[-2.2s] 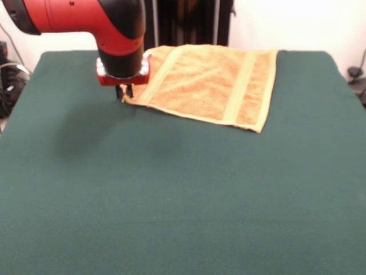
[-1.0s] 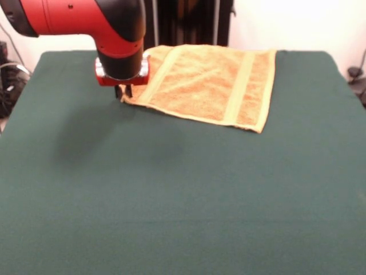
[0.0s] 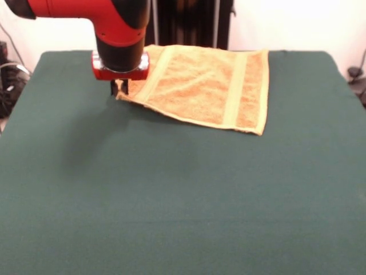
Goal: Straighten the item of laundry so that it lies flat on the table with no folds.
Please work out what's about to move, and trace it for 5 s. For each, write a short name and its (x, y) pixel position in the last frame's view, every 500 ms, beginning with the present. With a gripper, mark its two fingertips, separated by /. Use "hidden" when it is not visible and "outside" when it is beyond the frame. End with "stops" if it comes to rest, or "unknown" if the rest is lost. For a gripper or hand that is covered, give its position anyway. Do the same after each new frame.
orange towel: (202, 84) (202, 84) (201, 84) (200, 85) (199, 85) (196, 86) (186, 89) (180, 91) (179, 95) stops
gripper: (121, 98)/(121, 98) (121, 99)/(121, 99) (120, 101)/(119, 101) (118, 100)/(117, 100) (118, 101)/(117, 101) (116, 101)/(116, 101) (104, 94)/(103, 94) (96, 83)/(96, 83) (110, 109)/(110, 109) (113, 117)/(112, 117) (117, 120)/(97, 120)

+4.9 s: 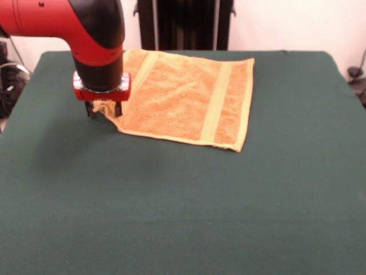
gripper: (116, 120)/(97, 119) (117, 120)/(97, 121) (117, 119)/(97, 122) (108, 98)/(87, 100) (76, 50)/(50, 49) (112, 42)/(90, 41) (175, 46)/(157, 45) (201, 42)/(185, 42) (210, 29)/(195, 29) (211, 24)/(197, 24) (222, 27)/(208, 27)

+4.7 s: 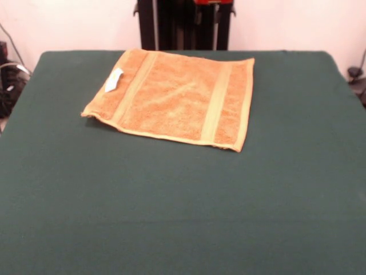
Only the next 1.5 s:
gripper: (216, 23)/(201, 24) (227, 33)/(213, 33) (227, 51)/(214, 51) (226, 60)/(212, 60)

